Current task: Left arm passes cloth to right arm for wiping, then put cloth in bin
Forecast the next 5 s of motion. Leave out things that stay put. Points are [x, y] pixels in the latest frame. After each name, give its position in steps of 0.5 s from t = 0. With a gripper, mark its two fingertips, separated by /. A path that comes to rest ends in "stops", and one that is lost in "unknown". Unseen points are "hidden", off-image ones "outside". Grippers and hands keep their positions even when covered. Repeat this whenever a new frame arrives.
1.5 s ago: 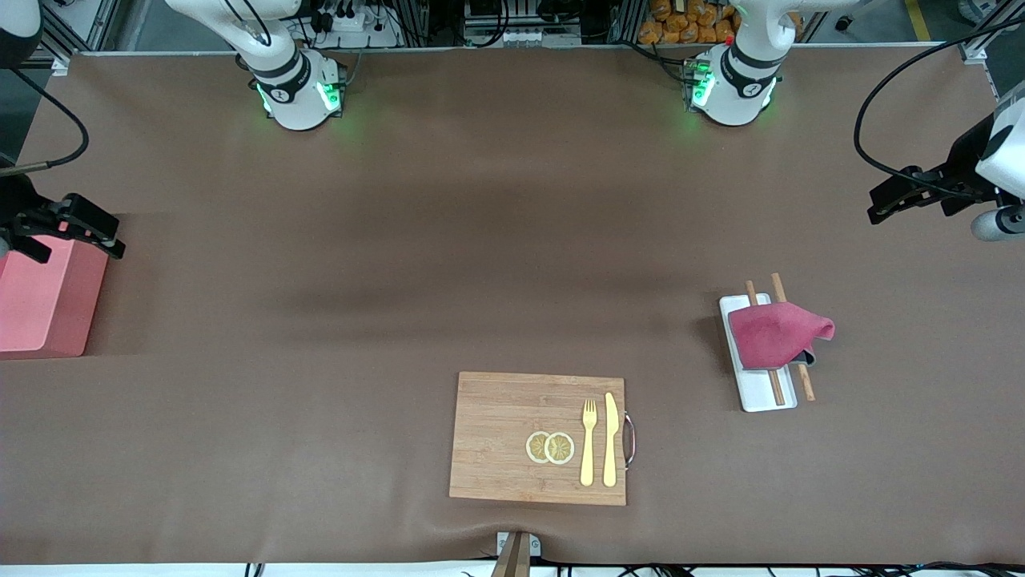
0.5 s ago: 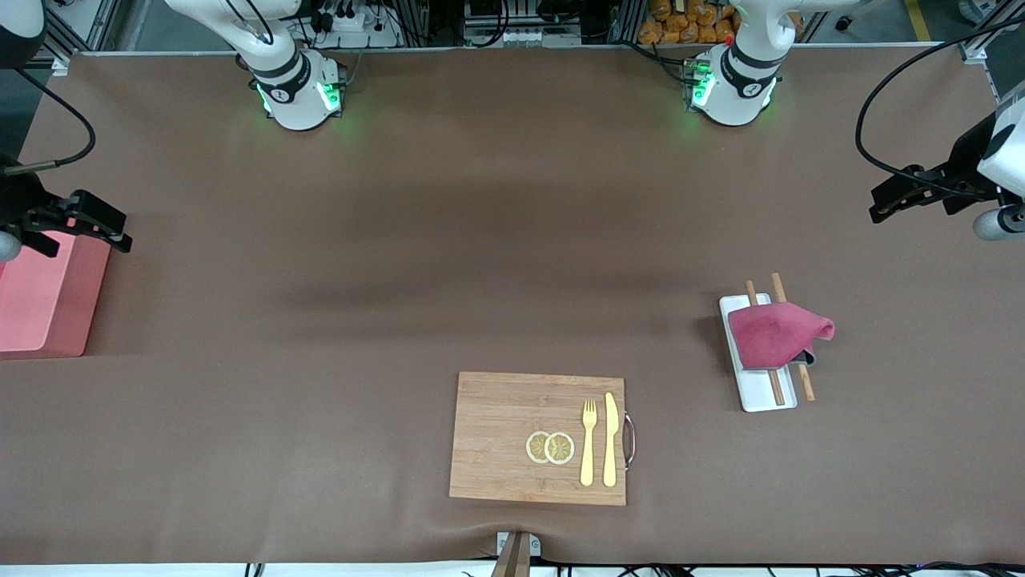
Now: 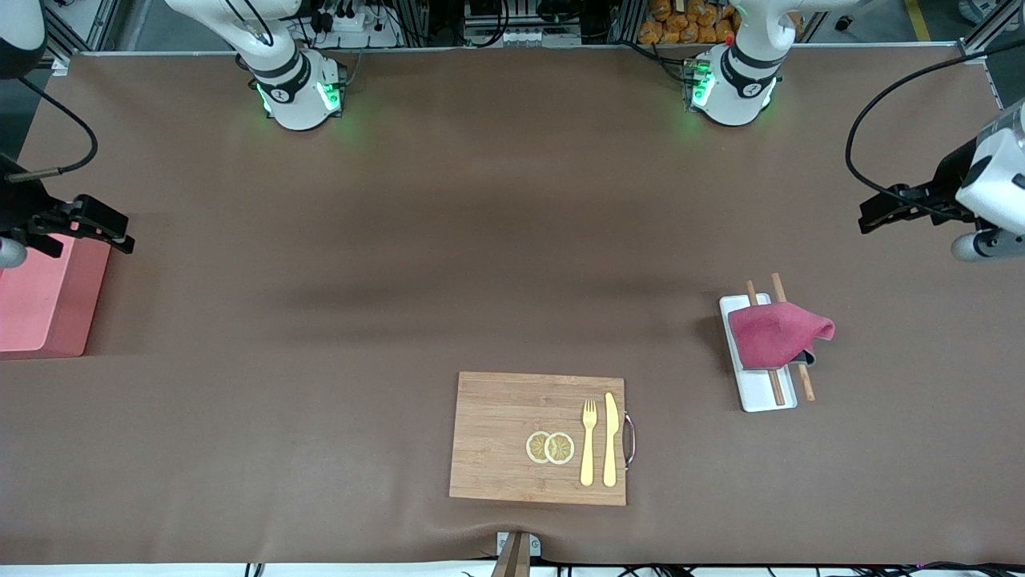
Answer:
robot's left gripper: [865, 228]/[930, 219] [853, 260]/[913, 251] [810, 302]/[859, 294] [790, 320]/[836, 312] [792, 325]/[821, 319] [794, 325]/[818, 321] [792, 327]/[815, 323] [790, 329]/[808, 326] [794, 330]/[802, 328] [795, 330]/[797, 330] [793, 334]/[795, 333]

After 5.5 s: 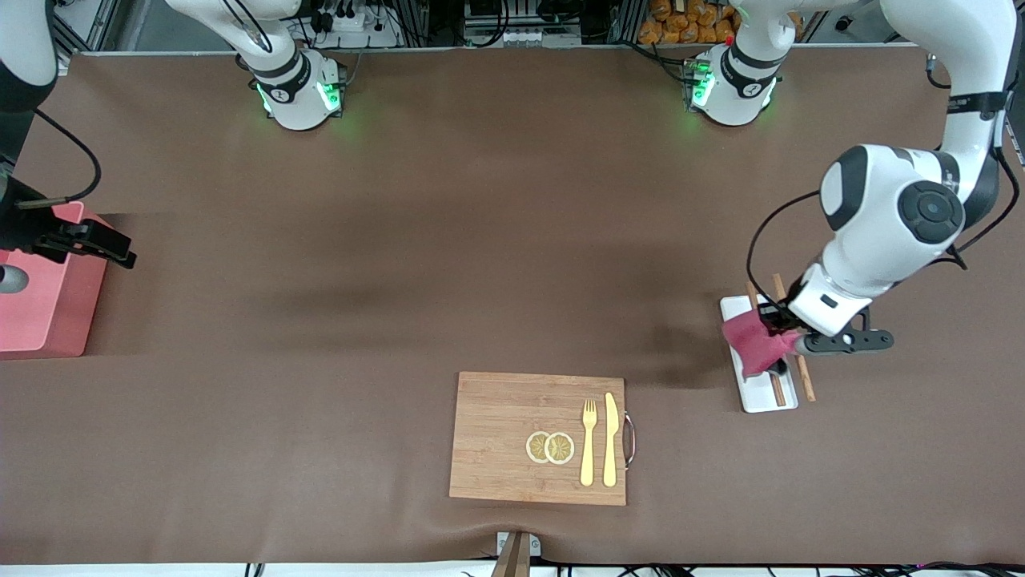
pink cloth: [759, 341] [668, 315] [554, 286] [450, 268] [415, 264] [411, 266] [417, 277] [412, 303] [353, 321] [224, 330] [115, 329]
robot's left gripper: [770, 332]/[772, 331] [690, 308]/[692, 308] [558, 268]/[560, 267] [453, 252]/[455, 251] [412, 245]/[413, 244] [406, 249]/[407, 248] [444, 267]/[463, 247] [587, 289]/[626, 252] [720, 307]/[765, 276] [807, 293]/[861, 272] [862, 271]/[925, 259]
robot's right gripper: [68, 257]/[131, 262] [170, 230]/[209, 256] [275, 218]/[296, 265] [339, 245]/[350, 299] [379, 242]/[391, 295] [404, 256]/[410, 277] [408, 268]/[408, 270] [417, 296]/[418, 297] [368, 329]/[368, 329] [210, 342]/[211, 342] [101, 334]/[102, 334]

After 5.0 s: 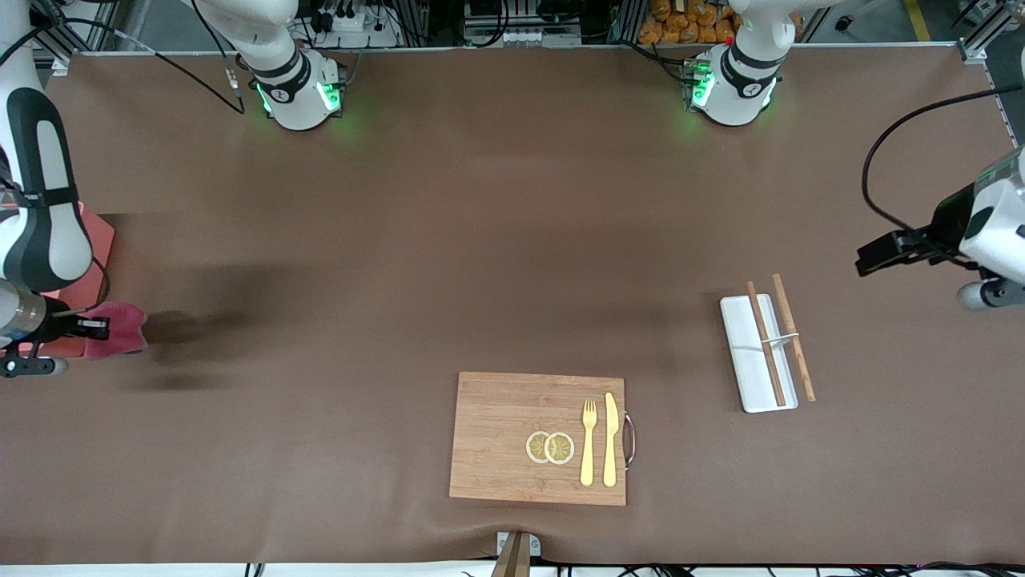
pink cloth: [114, 329] [215, 341] [351, 326] [398, 307] [226, 343] [43, 332] [17, 317] stops
robot's left gripper: [861, 271]/[924, 260] [855, 241]/[920, 232] [857, 229]/[922, 220] [856, 227]/[922, 218] [852, 226]/[918, 218] [848, 226]/[913, 218] [847, 226]/[912, 218] [847, 226]/[912, 218] [853, 225]/[918, 217] [860, 217]/[926, 208] [865, 214]/[931, 205]
robot's right gripper: [101, 334]/[102, 334] [198, 344]/[199, 344] [350, 325]/[350, 326] [389, 311]/[390, 312] [215, 349]/[216, 349] [13, 336]/[15, 336] outside outside/[7, 305] outside [21, 347]/[78, 330] [124, 310]/[180, 312]

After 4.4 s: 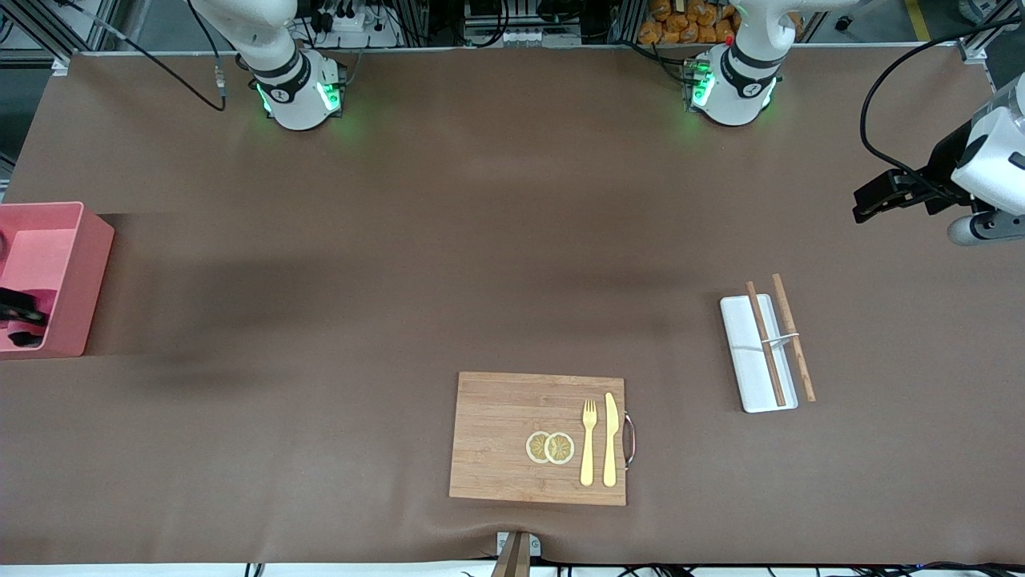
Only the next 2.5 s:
robot's right gripper: outside/[40, 321] [116, 327]/[170, 325] [95, 239]/[155, 244] [117, 210]/[177, 217] [115, 215]/[175, 222] [113, 218]/[173, 225]

